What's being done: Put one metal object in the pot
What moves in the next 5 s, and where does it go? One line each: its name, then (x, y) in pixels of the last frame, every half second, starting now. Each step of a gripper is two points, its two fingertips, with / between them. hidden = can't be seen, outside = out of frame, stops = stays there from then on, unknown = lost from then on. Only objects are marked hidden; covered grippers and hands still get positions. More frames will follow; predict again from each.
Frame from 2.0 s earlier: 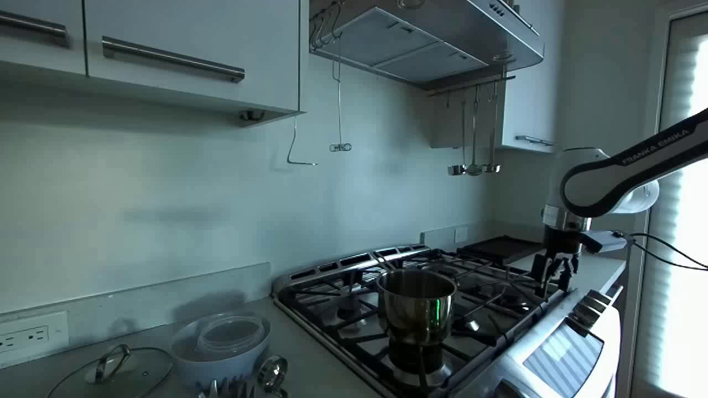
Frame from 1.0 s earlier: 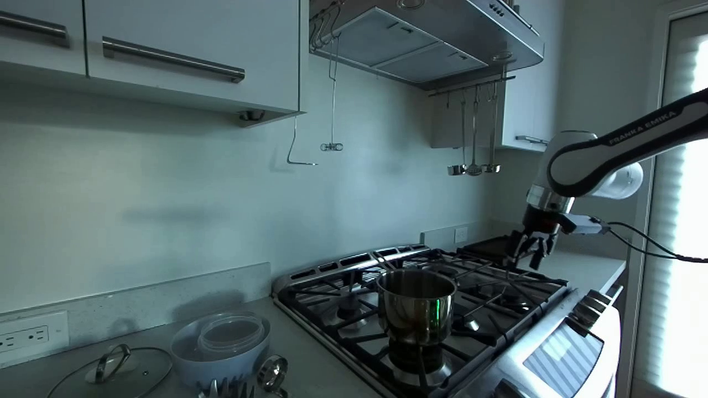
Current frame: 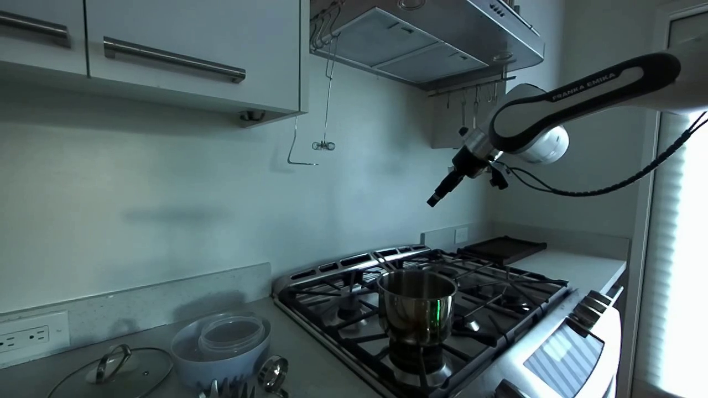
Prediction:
gripper: (438, 197)/(430, 204) (428, 187)/(420, 192) (403, 149)/(397, 149) (391, 129)/(392, 129) (385, 122)/(385, 121) (364, 108)/(367, 103) (348, 101)/(352, 95) (336, 95)/(340, 88) (330, 94)/(334, 86) (324, 87)/(326, 82) (323, 83)/(323, 82)

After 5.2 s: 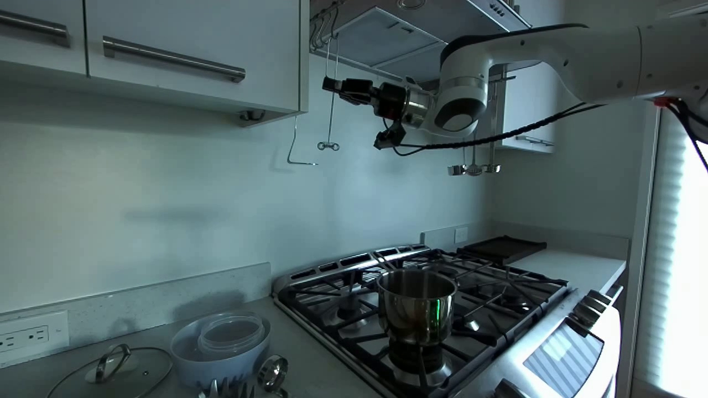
metal wire whisk with looped handle: (332, 94) (334, 89) (336, 89) (340, 92) (346, 96) (357, 101) (369, 112) (378, 135) (396, 154) (405, 174) (402, 197)
gripper: (323, 83)/(323, 82) (325, 76)/(325, 75) (329, 75)/(329, 74) (331, 81)/(331, 80) (336, 85)/(336, 84) (349, 90)/(349, 88) (358, 100)/(358, 98) (364, 126)/(364, 124) (387, 145)/(388, 144) (393, 155)/(394, 154) (388, 175)/(389, 173)

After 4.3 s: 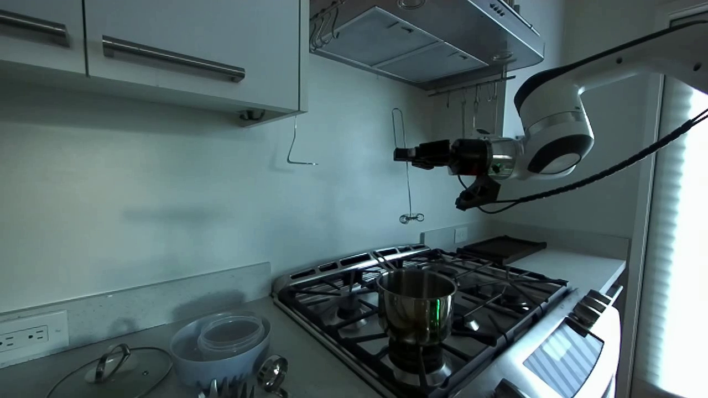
metal wire whisk with looped handle: (406, 166) (403, 189) (399, 212) (404, 232) (406, 243) (408, 256) (408, 261) (409, 263) (410, 266) (412, 272) (404, 279)
gripper: (394, 156)/(395, 155) (391, 162)/(392, 161) (386, 200)/(387, 199) (391, 221)/(392, 220) (392, 234)/(393, 233) (395, 249)/(395, 249) (396, 249)/(396, 250) (397, 254)/(398, 254) (399, 256)/(399, 256) (400, 262)/(400, 262) (400, 263)/(401, 264)

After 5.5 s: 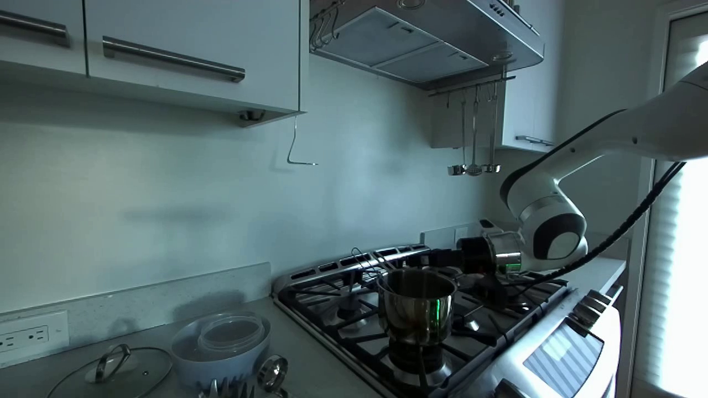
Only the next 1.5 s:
gripper: (404, 261)/(407, 262) (407, 254)/(411, 253) (415, 246)/(423, 242) (429, 238)/(440, 235)

